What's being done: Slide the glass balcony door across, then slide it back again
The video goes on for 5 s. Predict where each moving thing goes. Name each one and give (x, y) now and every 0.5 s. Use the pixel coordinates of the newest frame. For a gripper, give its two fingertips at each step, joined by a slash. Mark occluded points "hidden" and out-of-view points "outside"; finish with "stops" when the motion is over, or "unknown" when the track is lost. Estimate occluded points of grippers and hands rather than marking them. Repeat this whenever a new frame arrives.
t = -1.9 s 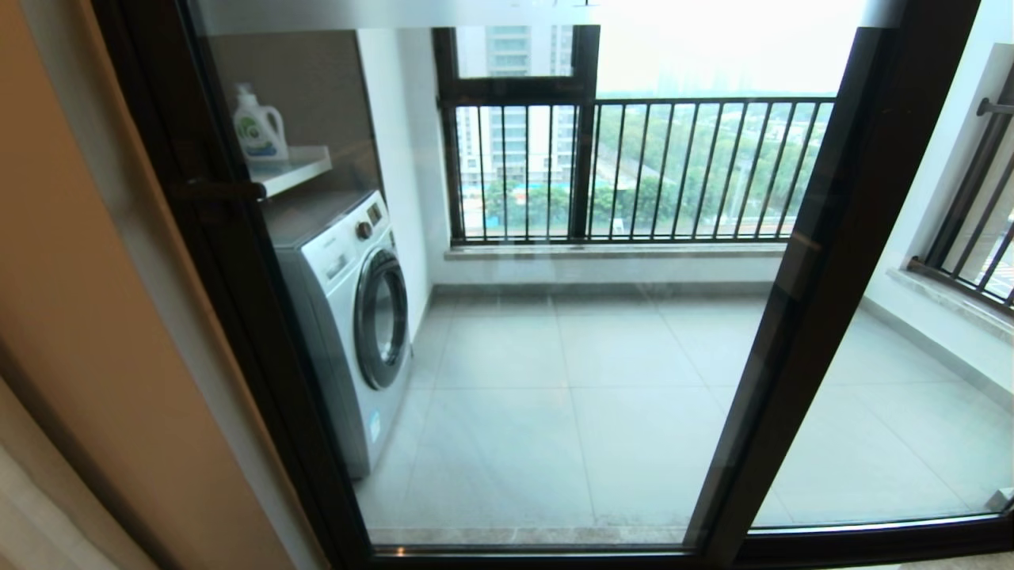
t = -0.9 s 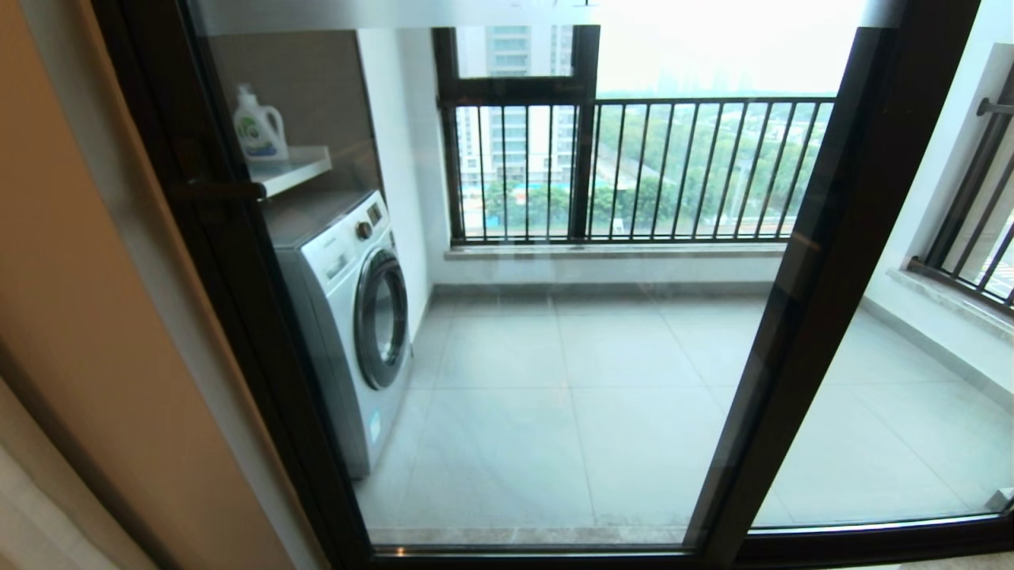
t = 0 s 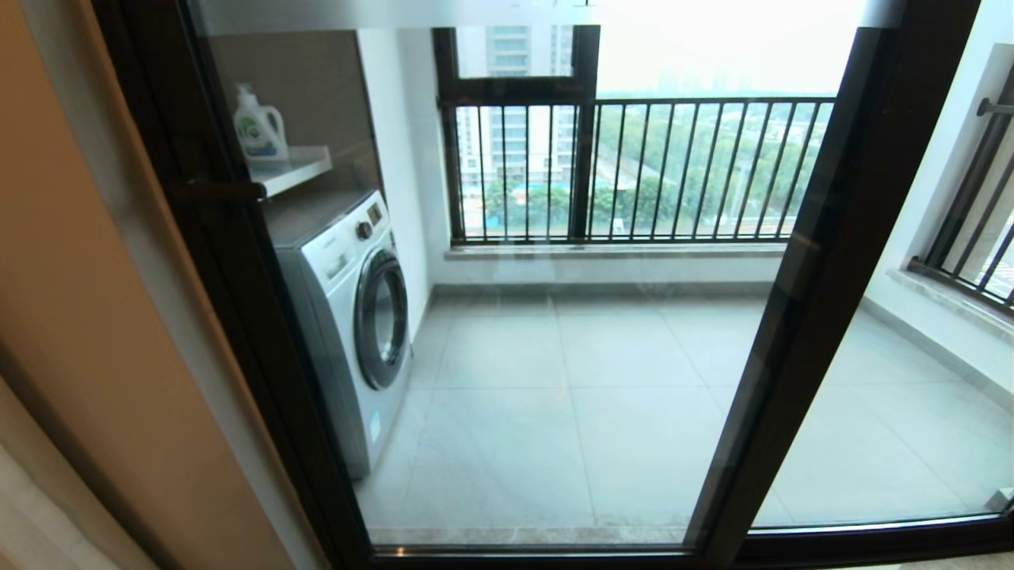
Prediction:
left gripper: outside (13, 272)/(14, 280) (146, 121)/(149, 131) (224, 119)/(227, 128) (232, 146)/(235, 155) (239, 174)/(242, 182) (245, 204)/(248, 212) (239, 227)/(242, 234) (227, 236)/(230, 243) (217, 239)/(221, 247) (211, 238)/(215, 246)

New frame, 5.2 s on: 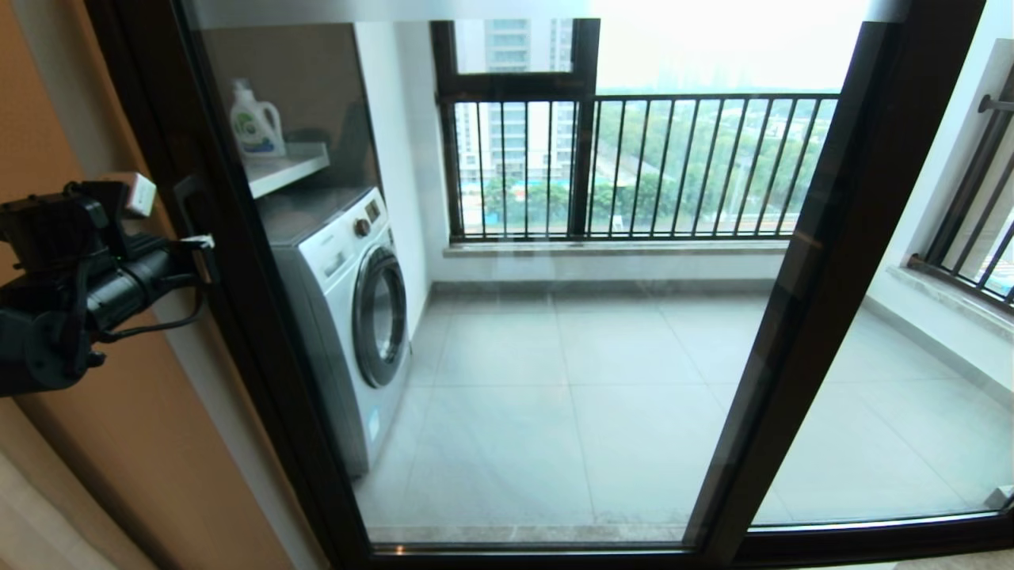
black-framed sliding glass door: (535, 253) (535, 253) (535, 253) (536, 253) (537, 253) (539, 253) (545, 253) (562, 253) (599, 254) (646, 255) (672, 258)
left gripper: (209, 238)/(212, 245) (199, 191)/(203, 199) (156, 173)/(159, 183) (153, 200)/(156, 208) (170, 203)/(173, 211) (186, 207)/(189, 215) (192, 205)/(195, 213) (208, 205)/(211, 213) (248, 204)/(250, 212) (302, 201)/(304, 209) (334, 201)/(335, 209)

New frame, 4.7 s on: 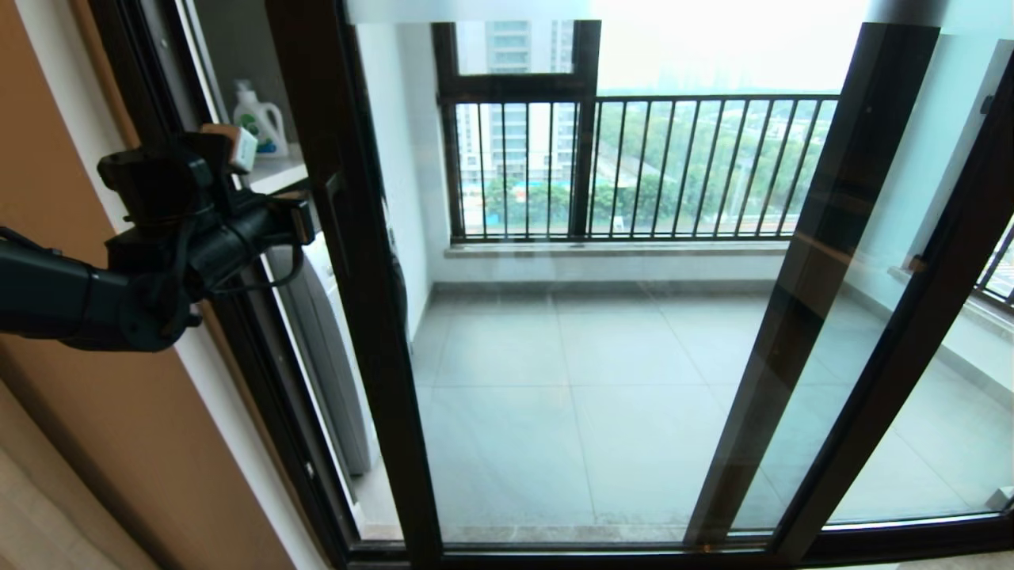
black-framed sliding glass door: (662, 256) (680, 259) (697, 261) (726, 264) (755, 268) (778, 271) (795, 274) stops
left gripper: (320, 201)/(322, 209) (346, 200)/(348, 208) (372, 200)/(373, 208) (423, 203)/(424, 210) (488, 211)/(490, 219) (501, 216)/(502, 224) (441, 213)/(443, 221) (269, 200)/(272, 210) outside outside outside

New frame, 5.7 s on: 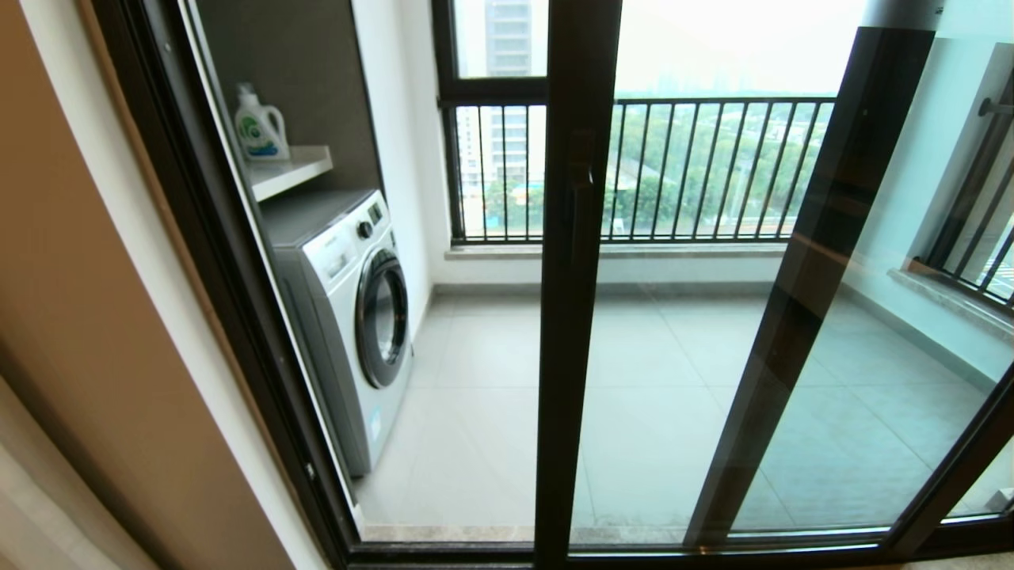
black-framed sliding glass door: (800, 275) (800, 275) (800, 275) (800, 275) (800, 275) (800, 275) (802, 275) (817, 278) (833, 280) (850, 283) (872, 286)
right gripper: outside outside outside (810, 251)/(807, 261) (604, 218)/(602, 226) (564, 196)/(562, 204) (559, 192)/(558, 199) (588, 189)/(586, 197) (616, 187)/(615, 195) (650, 184)/(649, 192) (695, 179)/(693, 187)

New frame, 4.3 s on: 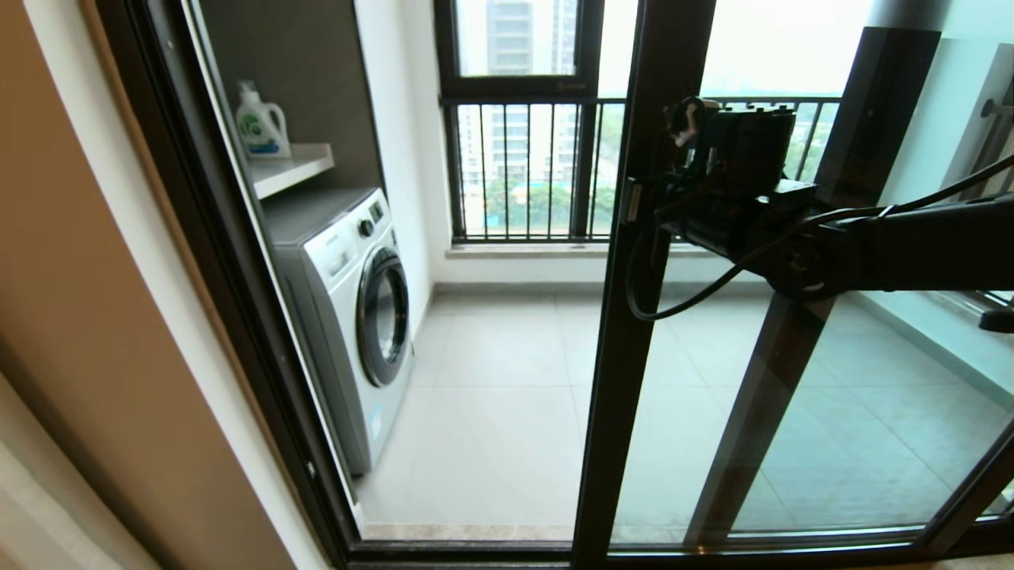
black-framed sliding glass door: (843, 282) (865, 285) (887, 288) (897, 290) (907, 292) (919, 294) (932, 296) (936, 298) (938, 298) (948, 300) (956, 302)
right gripper: (635, 185)/(634, 193) (680, 180)/(678, 188) (724, 176)/(722, 184) (748, 179)/(746, 187) (772, 182)/(770, 190) (797, 182)/(795, 190) (822, 179)/(821, 187) (837, 181)/(836, 189) (844, 182)/(843, 190) (858, 183)/(857, 191) (872, 186)/(870, 194)

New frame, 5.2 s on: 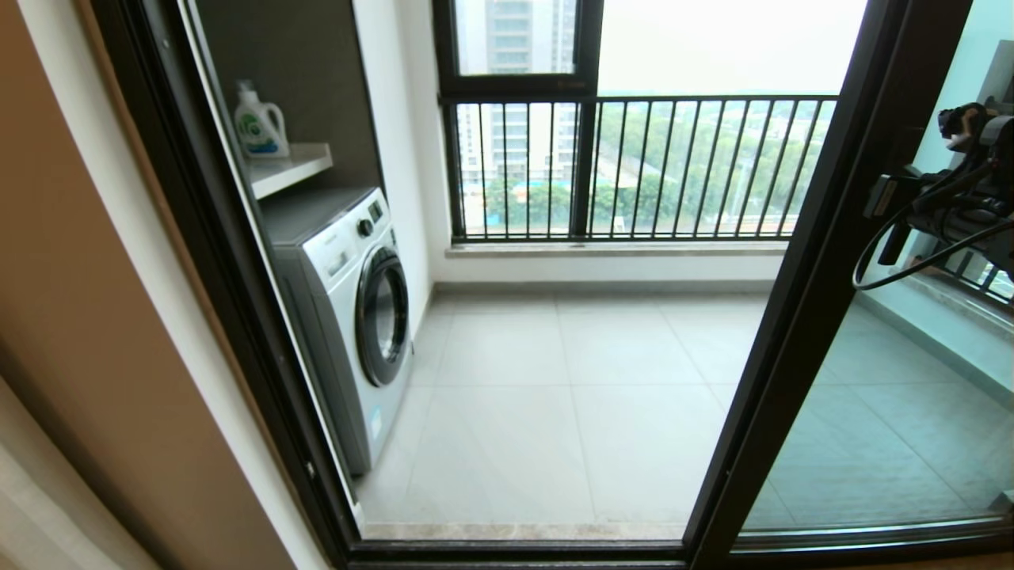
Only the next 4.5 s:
right gripper: (876, 187)/(875, 195) (868, 184)/(866, 192) (835, 171)/(833, 179) (872, 159)/(869, 167) (898, 150)/(895, 158) outside outside (963, 193)/(960, 201) (935, 190)/(933, 198) (907, 187)/(905, 195)

